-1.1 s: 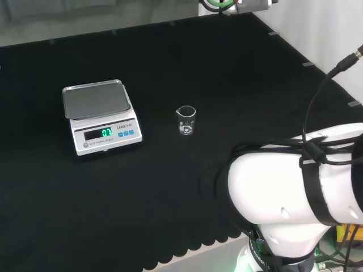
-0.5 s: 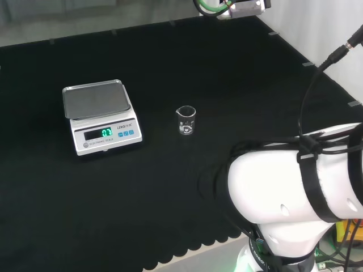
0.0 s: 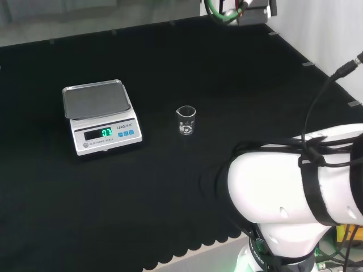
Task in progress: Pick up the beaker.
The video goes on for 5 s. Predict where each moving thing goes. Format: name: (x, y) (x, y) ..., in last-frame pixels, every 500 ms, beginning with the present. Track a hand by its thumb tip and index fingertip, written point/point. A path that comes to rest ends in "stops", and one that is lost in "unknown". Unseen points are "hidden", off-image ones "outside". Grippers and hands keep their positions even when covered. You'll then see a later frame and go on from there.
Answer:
white robot hand: outside outside (173, 19)/(198, 4) (170, 46)/(192, 22) (164, 69)/(184, 46) (159, 84)/(177, 62) (162, 93)/(180, 72) (164, 103)/(183, 84) (161, 114)/(179, 96) (160, 122)/(176, 104) (165, 127)/(179, 109)

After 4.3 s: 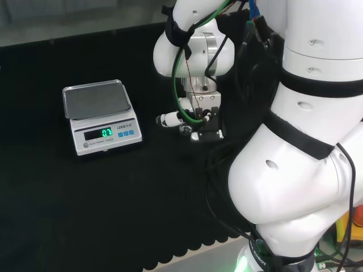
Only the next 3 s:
small glass beaker: (186, 120) (186, 122) (186, 125) (186, 124) (186, 109) (185, 89) (185, 73)
white robot hand: (158, 120)/(175, 102) (163, 125)/(178, 107) (168, 129)/(180, 112) (171, 130)/(183, 112) (170, 114)/(182, 96) (169, 93)/(182, 75) (169, 76)/(182, 58)

